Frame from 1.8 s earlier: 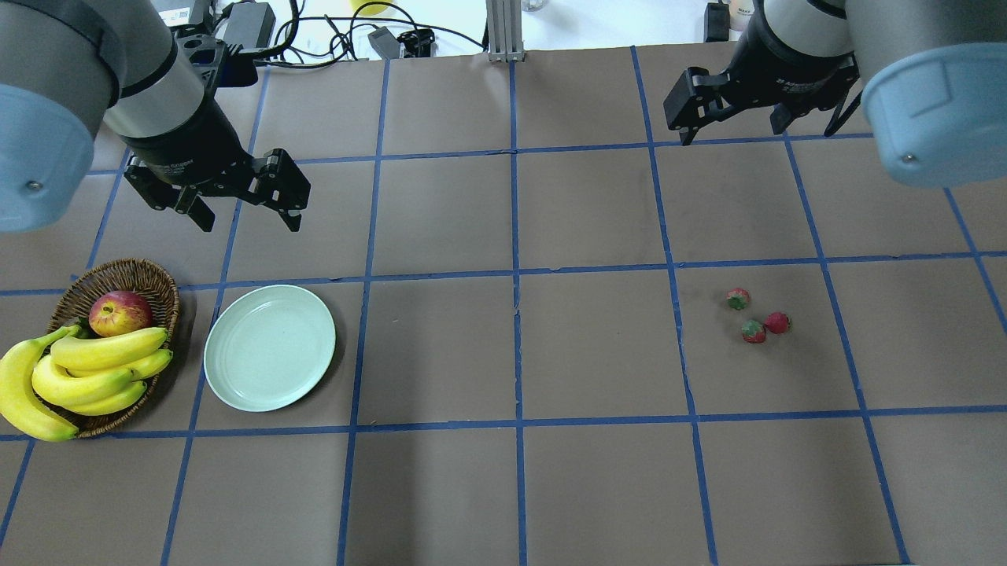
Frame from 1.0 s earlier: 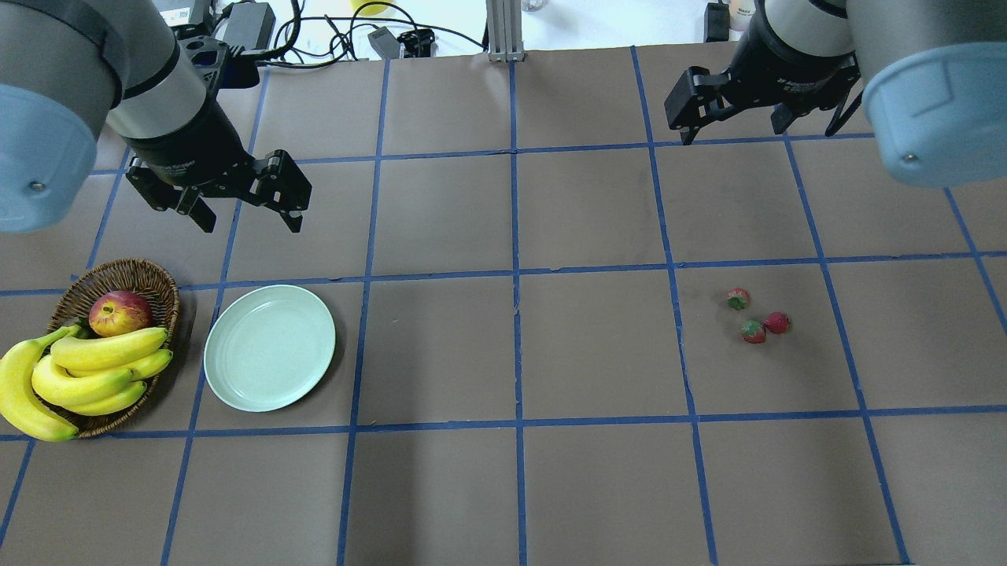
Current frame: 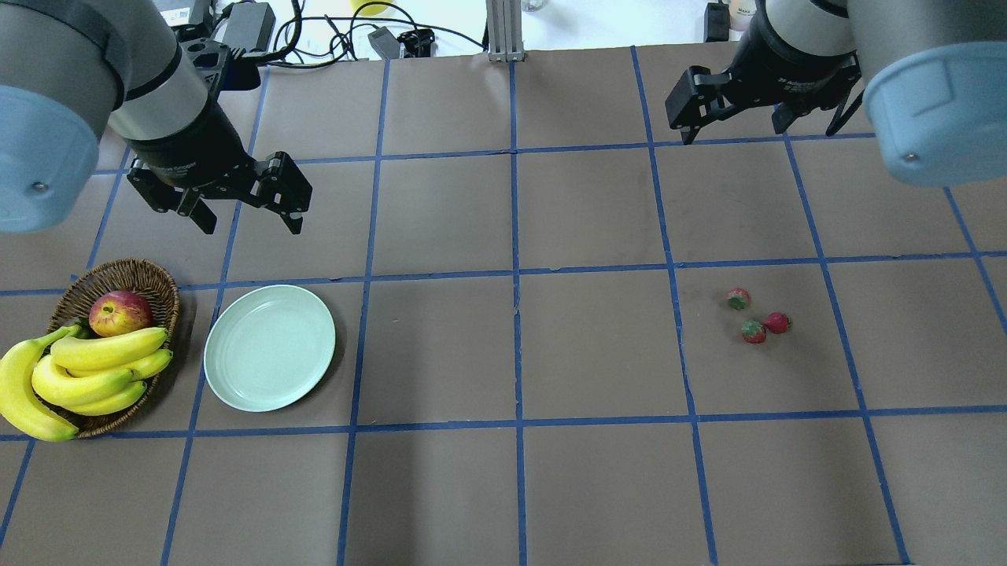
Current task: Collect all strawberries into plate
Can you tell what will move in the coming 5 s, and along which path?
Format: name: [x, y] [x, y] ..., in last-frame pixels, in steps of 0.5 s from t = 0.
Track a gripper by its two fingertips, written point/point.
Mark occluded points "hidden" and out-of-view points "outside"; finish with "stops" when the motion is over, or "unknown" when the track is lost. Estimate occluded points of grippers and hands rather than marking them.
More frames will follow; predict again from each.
red strawberry: [738, 299] [738, 299] [738, 299] [738, 299] [738, 299] [738, 299] [738, 299] [739, 299] [720, 291] [648, 280] [569, 275]
robot's right gripper: [688, 136]/[772, 127] [688, 136]/[772, 127] [689, 135]/[773, 126] [691, 155]/[769, 146] [719, 226]/[786, 219] [714, 268]/[772, 260] [714, 294]/[761, 287] [724, 302]/[752, 297] [721, 293]/[741, 290] [637, 281]/[657, 281] [525, 270]/[545, 273]

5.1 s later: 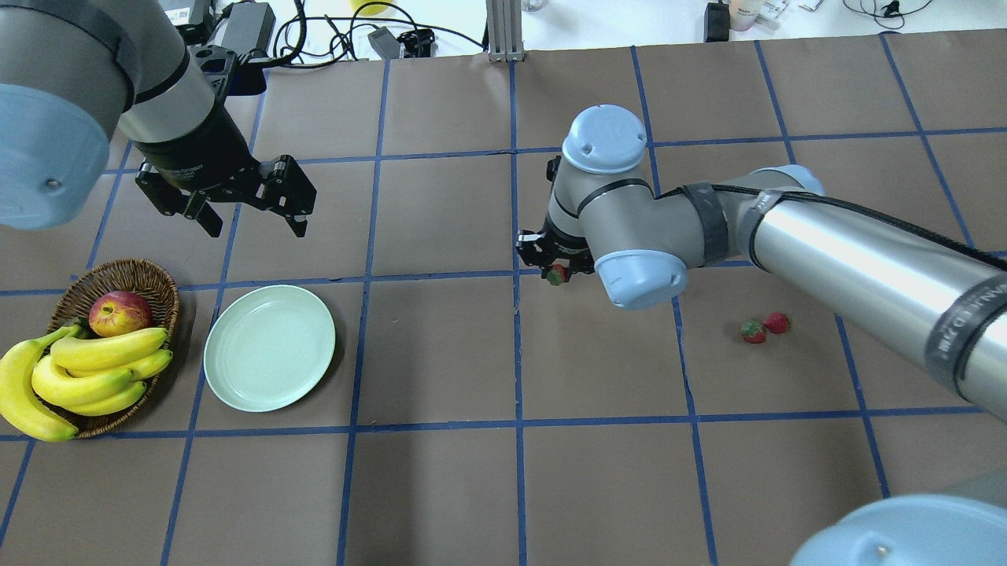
red strawberry: [557, 274] [505, 283] [500, 292] stops
robot's right gripper: [505, 271]/[524, 274] [488, 286]/[508, 289] [487, 272]/[534, 277] [592, 262]/[652, 263] [702, 289]/[760, 285] [742, 303]/[801, 301] [733, 300]/[791, 307] [746, 300]/[801, 304] [766, 315]/[817, 321] [764, 324]/[812, 331] [772, 329]/[800, 333]

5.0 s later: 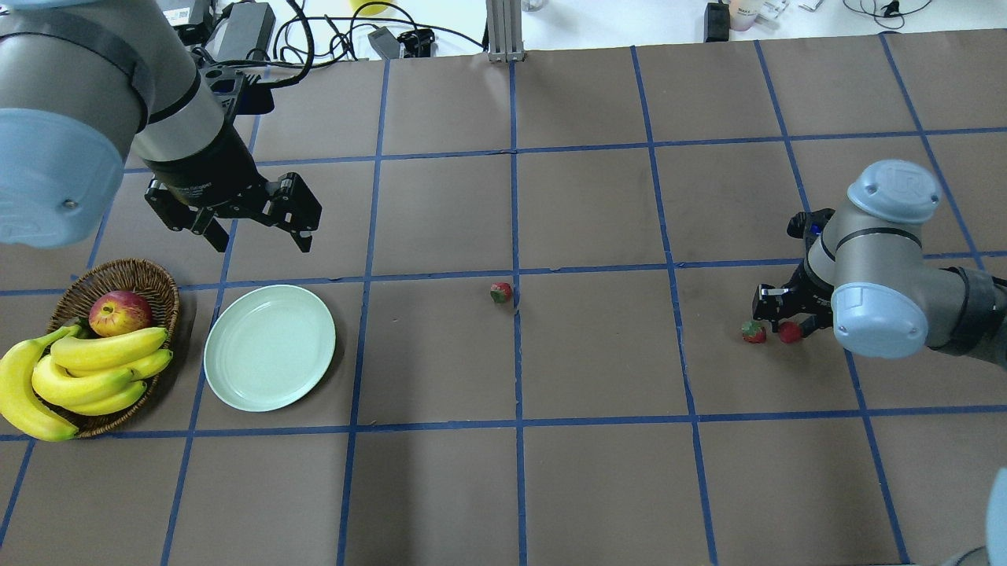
red strawberry: [788, 332] [790, 335] [789, 332] [720, 293] [609, 297] [515, 296] [473, 295] [467, 308] [461, 322] [456, 333] [456, 333]
robot's right gripper: [772, 329]/[800, 333] [774, 331]/[796, 334] [772, 311]/[793, 313] [723, 284]/[745, 285] [597, 296]/[617, 302] [501, 290]/[521, 298] [452, 298]/[471, 306] [447, 318]/[465, 325] [440, 317]/[471, 329] [457, 281]/[510, 299] [579, 258]/[638, 269]

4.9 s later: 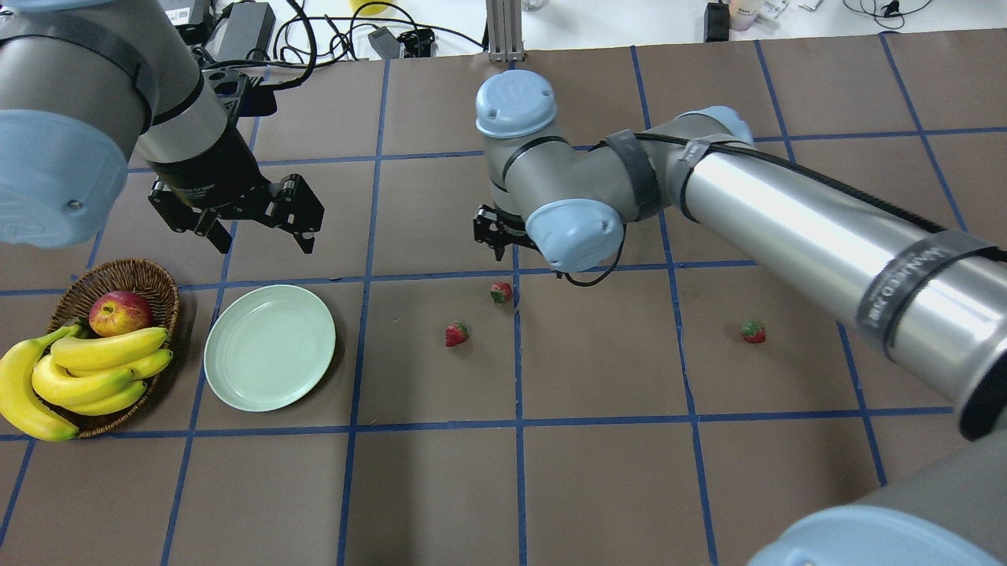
red strawberry: [754, 332] [754, 332] [753, 332] [751, 330] [748, 328] [734, 323] [644, 296] [544, 282] [450, 297] [431, 316] [415, 331]
robot's right gripper: [536, 254]/[593, 269] [677, 278]/[738, 281] [730, 314]/[788, 312] [730, 330]/[783, 325] [740, 333]/[765, 330] [696, 316]/[716, 316] [587, 283]/[607, 288] [496, 280]/[515, 287] [423, 309]/[442, 316] [406, 323]/[424, 329] [404, 324]/[431, 333]

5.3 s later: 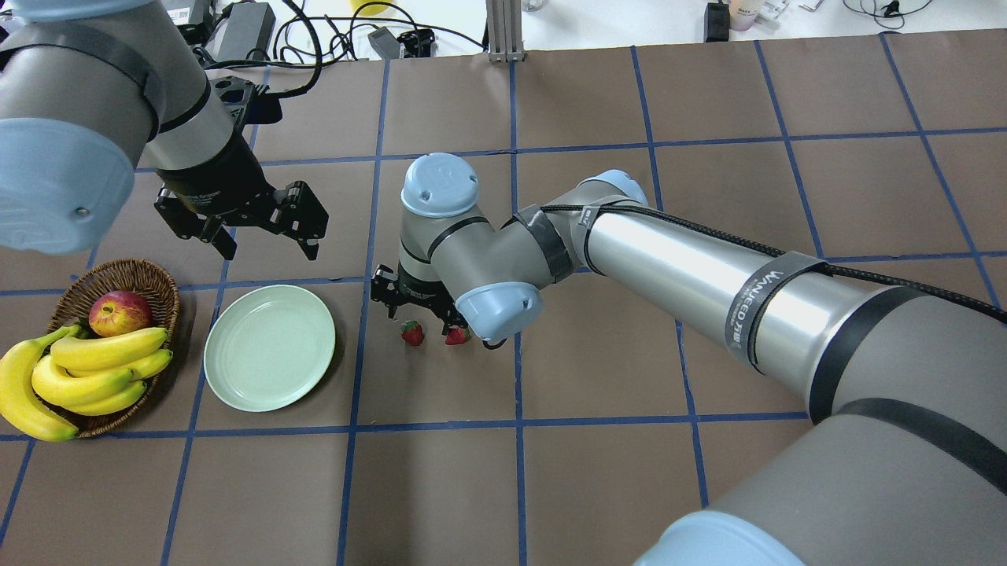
red strawberry: [412, 333] [412, 333] [412, 333] [412, 333] [412, 333] [412, 333] [412, 333] [412, 333] [400, 324] [345, 310] [296, 301]
robot's left gripper: [237, 255]/[312, 254] [236, 255]/[312, 254] [244, 258]/[318, 254] [288, 288]/[356, 280] [332, 310]/[393, 300] [354, 333]/[411, 319] [371, 341]/[424, 323] [382, 345]/[423, 331] [391, 330]/[410, 325] [341, 301]/[361, 301] [283, 303]/[304, 305]
robot's right gripper: [397, 312]/[444, 328] [443, 273]/[502, 285] [567, 230]/[634, 236] [644, 202]/[723, 197] [658, 153]/[743, 146] [655, 135]/[740, 128] [665, 135]/[753, 129] [671, 119]/[760, 114] [680, 113]/[769, 110] stops

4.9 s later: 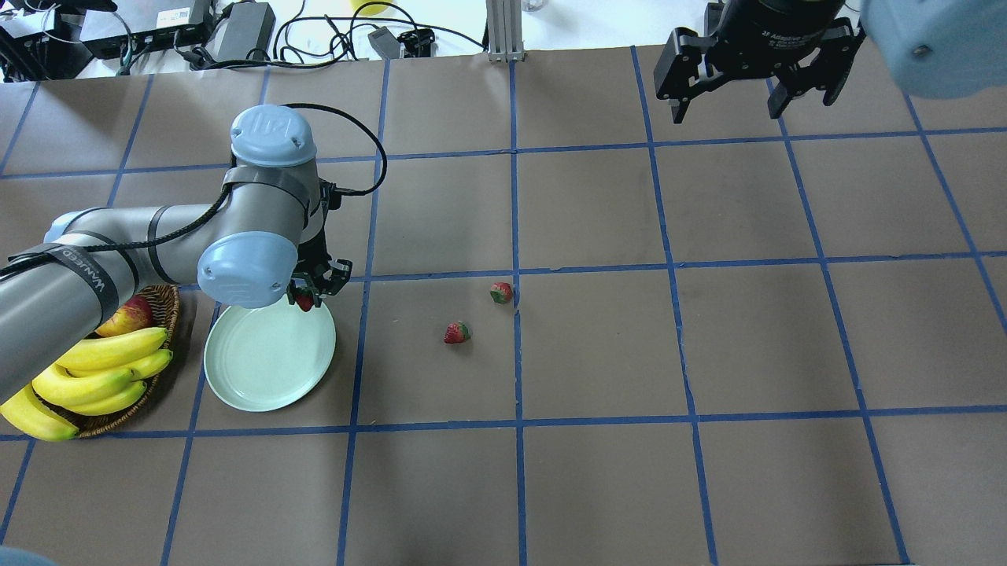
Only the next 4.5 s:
red strawberry: [304, 299] [275, 305] [248, 313] [236, 341] [234, 363] stops
robot's left gripper: [295, 301]/[317, 302] [256, 305]/[278, 308] [237, 312]/[259, 316] [220, 310]/[262, 318] [295, 307]/[356, 305] [385, 329]/[438, 301] [420, 344]/[465, 306] [426, 346]/[469, 309] [447, 347]/[475, 323] [434, 332]/[453, 319]

